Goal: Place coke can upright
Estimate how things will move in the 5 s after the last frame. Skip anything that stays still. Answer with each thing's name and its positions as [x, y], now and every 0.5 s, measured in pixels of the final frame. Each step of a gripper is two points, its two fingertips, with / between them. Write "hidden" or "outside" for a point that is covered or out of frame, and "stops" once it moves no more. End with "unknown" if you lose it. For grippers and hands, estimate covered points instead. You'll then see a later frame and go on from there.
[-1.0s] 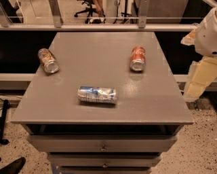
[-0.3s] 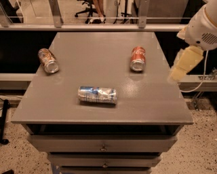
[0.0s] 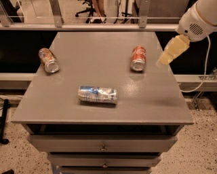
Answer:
red Coca-Cola can: [138, 59] [138, 59] [138, 59] [138, 59] [138, 59] [139, 58] [139, 58] [145, 48] [149, 47] [147, 45] [154, 40]
robot gripper: [158, 65]/[177, 30] [143, 52]/[165, 33] [132, 49]/[162, 39] [125, 51]/[162, 45] [121, 53]/[159, 49] [125, 55]/[154, 52] [130, 57]/[149, 55] [135, 47]/[154, 43] [137, 43]/[153, 37] [136, 41]/[146, 33] [144, 34]/[148, 28]

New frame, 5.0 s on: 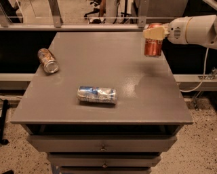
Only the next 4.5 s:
red Coca-Cola can: [154, 40] [154, 40] [152, 41] [150, 44] [149, 47] [149, 49] [152, 50] stops
robot gripper: [144, 34]/[148, 28] [144, 34]/[148, 27] [142, 35]/[147, 26] [141, 40]/[147, 28] [140, 45]/[147, 31] [141, 49]/[148, 32] [144, 48]/[152, 34] [147, 53]/[158, 34] [152, 62]/[170, 32] [162, 63]/[180, 31]

